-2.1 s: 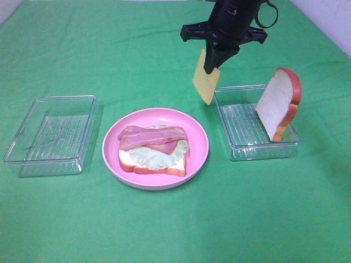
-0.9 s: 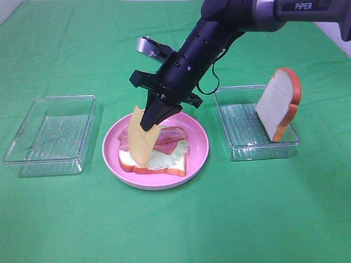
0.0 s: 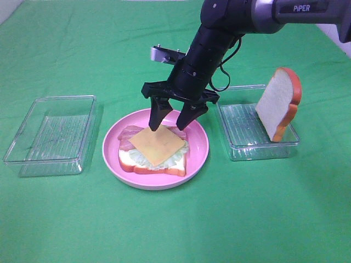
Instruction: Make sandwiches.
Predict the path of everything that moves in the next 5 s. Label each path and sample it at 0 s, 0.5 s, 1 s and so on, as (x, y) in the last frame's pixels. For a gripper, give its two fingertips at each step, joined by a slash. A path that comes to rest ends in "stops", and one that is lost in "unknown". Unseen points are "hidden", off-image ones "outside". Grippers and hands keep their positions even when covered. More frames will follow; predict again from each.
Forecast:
white bread slice: (279, 104) (279, 104) (279, 104) (279, 104) (279, 104) (279, 104) (257, 89) (224, 79) (160, 100) (144, 126) (141, 134)
black robot gripper: (154, 130)/(180, 129) (182, 96)/(212, 92) (220, 60)/(254, 55) (265, 46)/(305, 46) (270, 80)/(307, 79) (277, 95)/(295, 91) (259, 79)/(274, 78) (229, 69)/(242, 71) (168, 90)/(178, 98) (153, 116)/(163, 124) (161, 125)/(171, 131)

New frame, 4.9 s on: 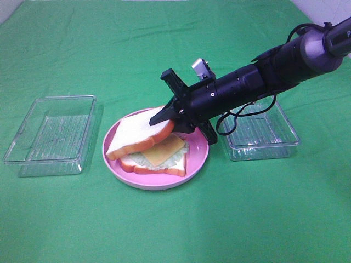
white bread slice: (140, 133) (143, 135) (146, 137) (148, 139) stops
black robot gripper: (150, 124)/(160, 131) (191, 128)/(201, 131) (232, 132)/(242, 131) (271, 136)/(281, 130) outside outside outside outside outside outside outside

